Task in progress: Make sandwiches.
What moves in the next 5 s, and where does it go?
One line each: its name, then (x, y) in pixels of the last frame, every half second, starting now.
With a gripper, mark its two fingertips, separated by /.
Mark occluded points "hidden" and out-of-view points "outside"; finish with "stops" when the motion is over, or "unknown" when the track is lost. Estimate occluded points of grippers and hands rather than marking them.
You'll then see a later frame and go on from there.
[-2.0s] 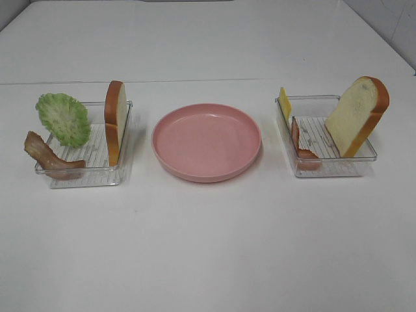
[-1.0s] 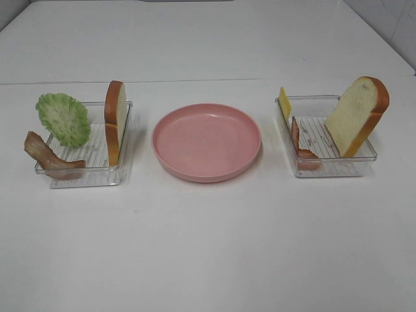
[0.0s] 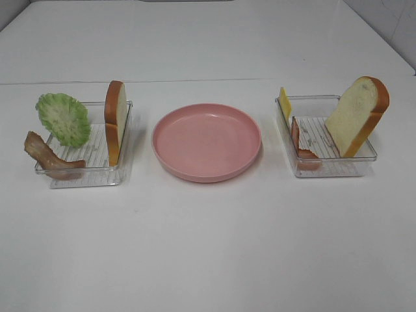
white bread slice: (116, 123) (116, 123) (116, 123) (116, 123) (115, 123) (115, 125) (114, 125) (118, 106) (148, 71) (207, 95) (214, 123)
left gripper: outside outside outside (51, 55)/(101, 52) (63, 66)/(106, 64) (86, 85)/(115, 86) (106, 101)/(122, 105) (106, 79)/(124, 83) (127, 41)/(146, 45) (180, 76)/(200, 73) (187, 105)/(207, 102)

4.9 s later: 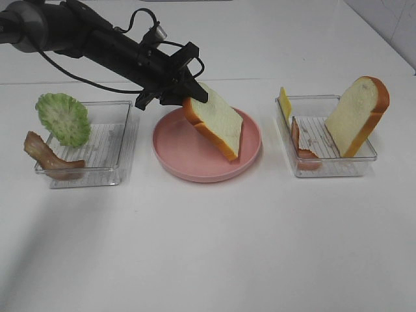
white bread slice: (214, 122) (213, 126) (211, 129) (207, 132) (201, 140) stops
green lettuce leaf: (64, 120) (64, 120) (64, 120) (64, 120) (64, 120) (64, 120) (64, 120) (64, 120) (64, 120) (64, 120) (62, 108)
left gripper: (187, 104)/(207, 101) (187, 108)/(209, 105) (184, 109)/(212, 107) (177, 105)/(210, 105) (153, 82)/(190, 85) (106, 45)/(148, 46) (49, 42)/(93, 41) (18, 81)/(62, 79) (21, 110)/(63, 108) (41, 114)/(49, 115) (46, 100)/(51, 101)

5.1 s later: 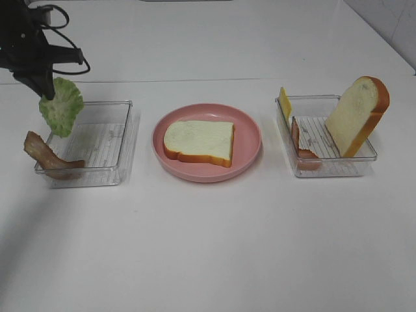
green lettuce leaf: (61, 107) (126, 75) (172, 69) (192, 102) (205, 127) (200, 132) stops
left gripper: (47, 98)/(51, 99) (114, 69)/(119, 69) (160, 65)/(165, 63) (175, 98)/(181, 97) (181, 119)/(195, 118) (156, 107)/(198, 104) (88, 60)/(132, 62) (6, 34)/(55, 33) (0, 109)/(5, 108) (1, 135)/(34, 134) (10, 144)/(45, 143)

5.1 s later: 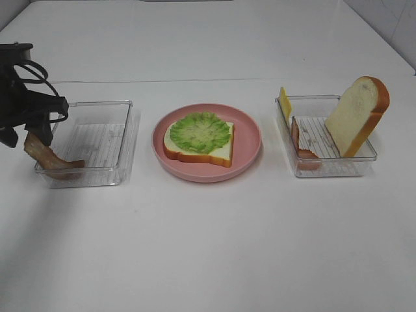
brown bacon strip: (51, 159) (51, 159) (57, 148) (90, 110) (143, 73) (213, 102) (221, 121) (202, 125) (196, 133) stops
left gripper: (12, 147)/(48, 146) (26, 151)/(41, 151) (39, 141)/(44, 141) (80, 99)/(85, 98) (140, 60)/(145, 56) (209, 90)/(213, 86) (212, 113)/(217, 109) (182, 119)/(189, 116) (159, 112)/(194, 103) (97, 63)/(142, 58) (0, 8)/(40, 6)

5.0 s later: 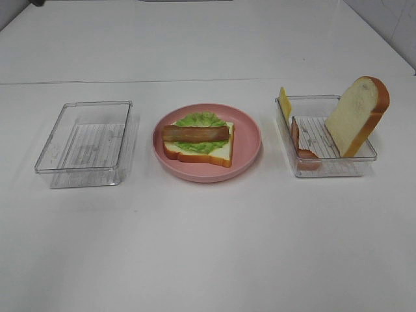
right gripper: outside outside outside outside outside outside (399, 75)/(415, 79) (355, 71)/(413, 75) (350, 81)/(395, 82) (353, 94)/(392, 94) (355, 94)/(392, 94)

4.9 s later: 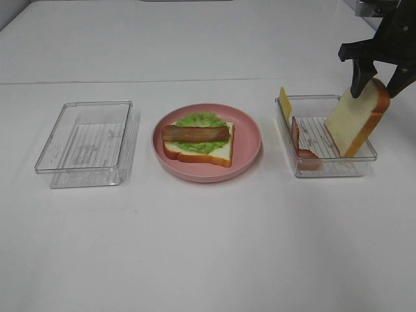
reddish bacon strip: (302, 148) (302, 148) (302, 148) (302, 148) (302, 148) (300, 138) (285, 118) (211, 105) (163, 109) (175, 118) (188, 127)
right gripper: (354, 97)/(390, 97) (344, 74)/(386, 77) (298, 77)/(341, 80) (268, 115)/(311, 114) (279, 135)/(307, 133) (288, 127)/(299, 126) (285, 99)/(292, 99) (217, 75)/(222, 78) (164, 82)/(169, 86) (187, 100)/(192, 104) (209, 118)/(215, 121)

